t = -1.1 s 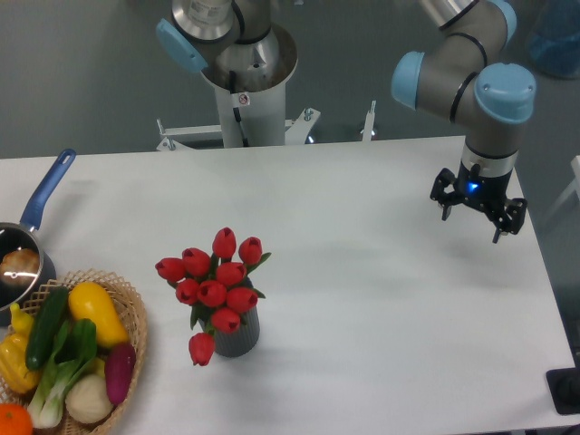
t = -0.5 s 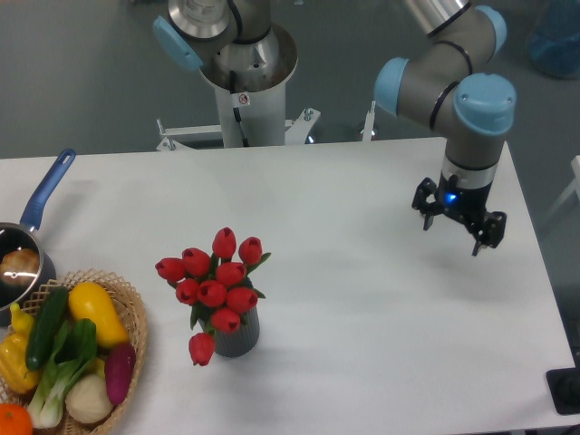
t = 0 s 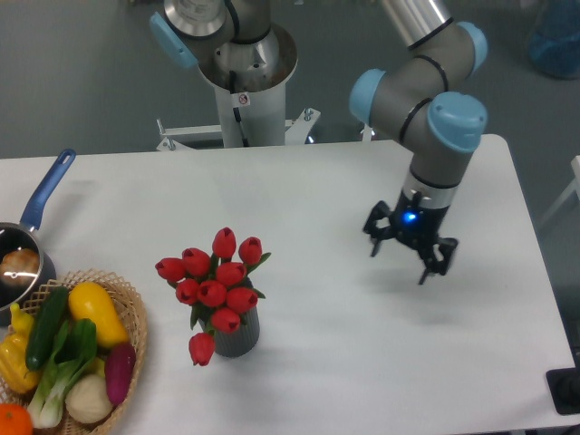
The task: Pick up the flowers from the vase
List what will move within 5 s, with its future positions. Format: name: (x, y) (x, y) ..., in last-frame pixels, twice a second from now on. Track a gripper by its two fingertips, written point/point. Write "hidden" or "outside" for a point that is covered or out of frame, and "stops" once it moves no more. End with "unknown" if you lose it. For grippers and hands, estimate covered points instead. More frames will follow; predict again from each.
bouquet of red tulips: (215, 290) (215, 290) (215, 290) (214, 290) (209, 291) (201, 292) (212, 282) (224, 270) (237, 259) (271, 239) (312, 218)
gripper: (421, 279)/(377, 255) (344, 281)/(301, 250) (286, 286)/(244, 248) (262, 295)/(222, 253) (238, 300)/(206, 263) (222, 289)/(213, 279) (228, 284)/(219, 274) (238, 274)/(227, 263) (251, 258)/(238, 246) (271, 239)/(257, 226) (305, 225)/(290, 212)

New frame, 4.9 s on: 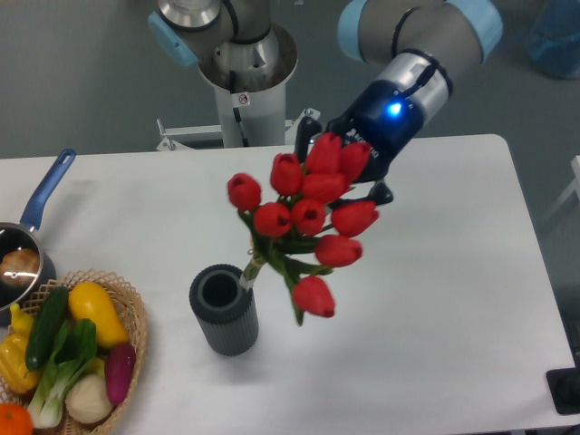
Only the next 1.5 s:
bouquet of red tulips: (304, 220) (371, 204) (413, 215) (423, 241)
gripper: (299, 228)/(285, 215) (356, 206)/(341, 193) (426, 227)/(412, 220) (429, 240)/(416, 235)

